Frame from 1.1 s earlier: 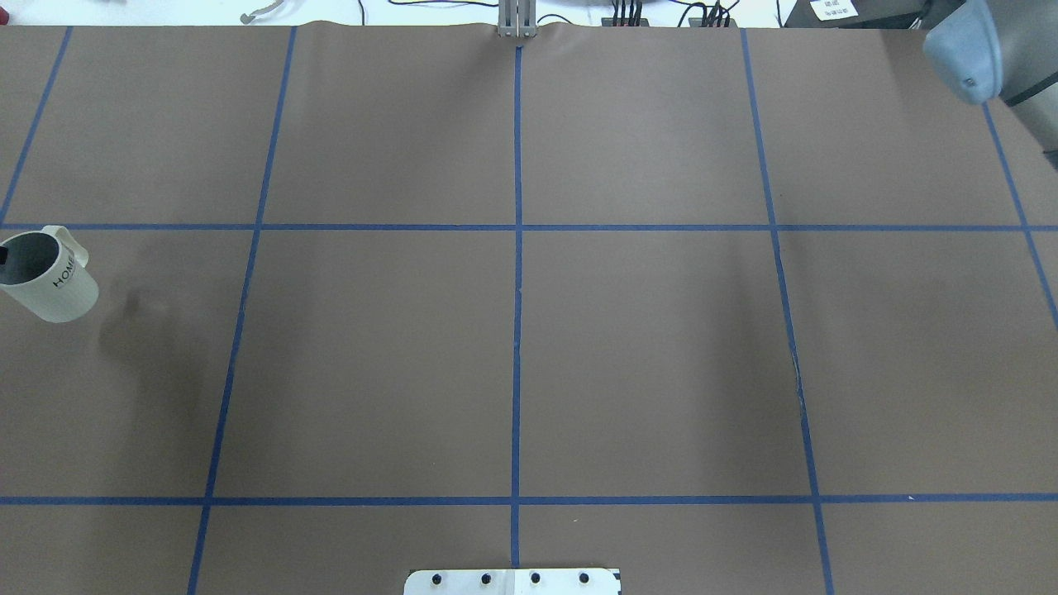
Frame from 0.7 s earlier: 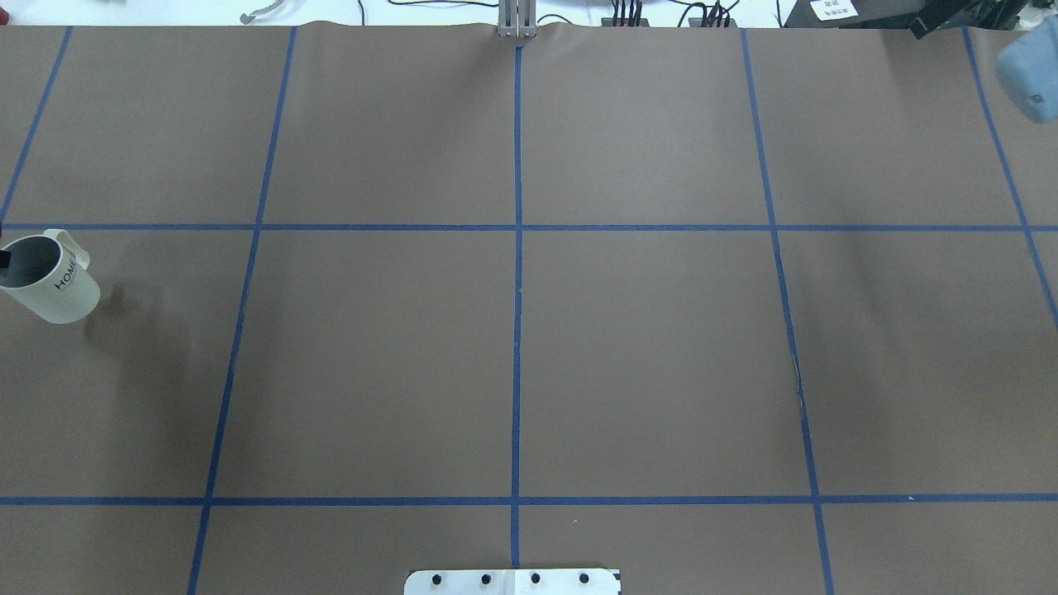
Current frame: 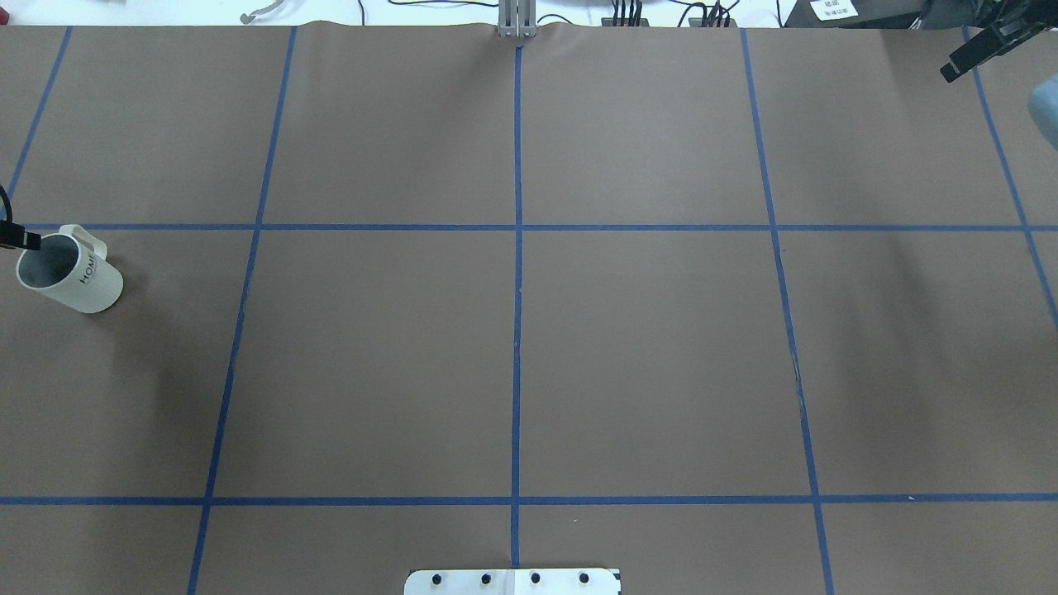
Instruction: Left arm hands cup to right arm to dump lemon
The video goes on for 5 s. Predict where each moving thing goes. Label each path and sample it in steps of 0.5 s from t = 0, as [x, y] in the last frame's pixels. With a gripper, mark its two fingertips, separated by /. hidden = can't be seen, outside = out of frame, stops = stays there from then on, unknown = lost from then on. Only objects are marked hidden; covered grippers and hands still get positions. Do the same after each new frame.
robot's left gripper: [18, 239]/[37, 240] outside/[39, 243] outside outside outside outside stops
robot's right gripper: [942, 78]/[997, 49] [971, 91]/[1028, 67] [1027, 152]/outside outside outside outside outside outside outside stops

